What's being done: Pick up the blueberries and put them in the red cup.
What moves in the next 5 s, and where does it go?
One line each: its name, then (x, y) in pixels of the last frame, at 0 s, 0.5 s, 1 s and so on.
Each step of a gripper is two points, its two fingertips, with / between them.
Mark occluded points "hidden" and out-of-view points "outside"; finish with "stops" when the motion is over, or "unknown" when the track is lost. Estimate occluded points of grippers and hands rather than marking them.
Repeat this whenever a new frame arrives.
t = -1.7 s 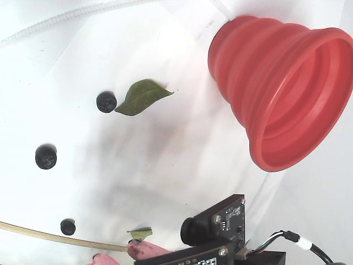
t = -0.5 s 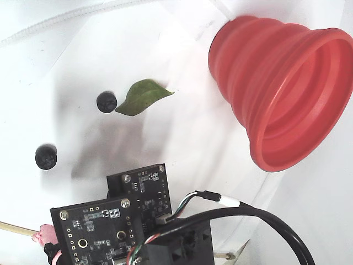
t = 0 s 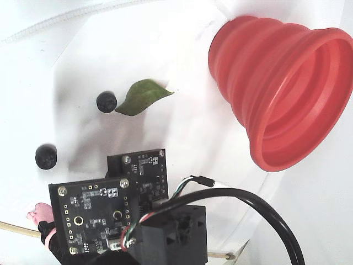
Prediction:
blueberry: (46, 157) (46, 157) (46, 157) hidden hidden hidden hidden (73, 157) (84, 174) (113, 192) (147, 195)
black gripper with pink tips: (40, 205)/(82, 196) (35, 188)/(77, 180) (29, 171)/(72, 164) (25, 162)/(67, 156) (28, 160)/(62, 154) (32, 158)/(57, 153) (43, 158)/(66, 154) (55, 158)/(78, 154) (70, 176)/(94, 172) (98, 193)/(126, 191) (133, 195)/(161, 196)

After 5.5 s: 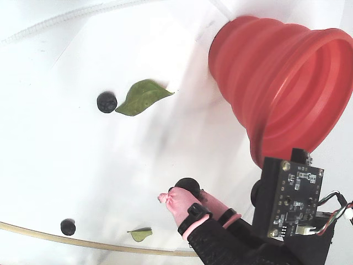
blueberry: (187, 190) (220, 192) (256, 190) (299, 171) hidden hidden hidden hidden hidden hidden hidden
black gripper with pink tips: (174, 189)/(200, 192) (210, 191)/(231, 195) (248, 188)/(264, 193) (294, 168)/(303, 173) (325, 149)/(330, 157) (308, 146)/(317, 155) (263, 166)/(281, 169) (207, 209)/(235, 201) (163, 221)/(196, 210) (123, 224)/(159, 212) (84, 227)/(122, 215)

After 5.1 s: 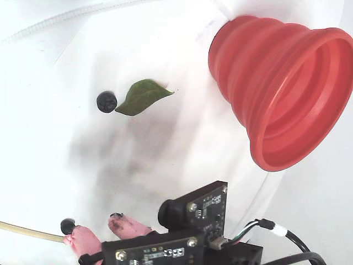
blueberry: (106, 102) (106, 102) (106, 102) (106, 102) (106, 102) (106, 102) hidden hidden (106, 102) hidden (114, 103)
large green leaf: (143, 97) (143, 97) (143, 97) (143, 97) (143, 97) (143, 96) (150, 89) stops
black gripper with pink tips: (76, 227)/(115, 215) (80, 195)/(120, 186) (84, 162)/(124, 156) (84, 140)/(125, 136) (81, 126)/(123, 122) (79, 109)/(121, 107) (85, 100)/(125, 99) (89, 100)/(125, 100) (92, 99)/(122, 100) (95, 99)/(119, 100) (100, 101)/(124, 102)

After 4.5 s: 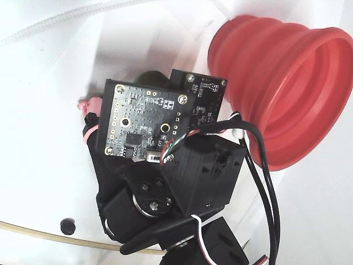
blueberry: hidden (114, 103) (116, 133) (145, 143) (174, 154) (188, 174) (220, 170) (253, 171) (293, 163) (316, 155) (321, 160)
red collapsible cup: (282, 88) (283, 88) (286, 84) (289, 80) (294, 76) (282, 89) (282, 88) (284, 87) (293, 77) (298, 71) (293, 78)
black gripper with pink tips: (95, 99)/(119, 100) (100, 101)/(124, 102) (103, 131)/(127, 132) (129, 140)/(156, 141) (158, 151)/(186, 152) (173, 172)/(201, 172) (208, 165)/(231, 169) (243, 165)/(262, 171) (286, 156)/(299, 164) (311, 148)/(319, 157) (317, 154)/(325, 162)

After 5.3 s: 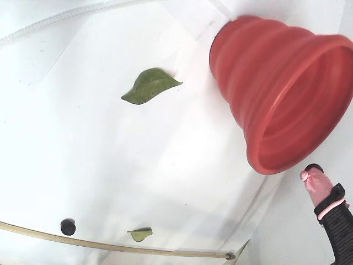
blueberry: (314, 173) (318, 159) hidden hidden hidden hidden hidden hidden hidden hidden hidden
black gripper with pink tips: (309, 169)/(318, 175) (314, 155)/(321, 162) (311, 150)/(319, 159) (294, 178)/(307, 184) (255, 225)/(271, 224) outside outside outside outside outside outside

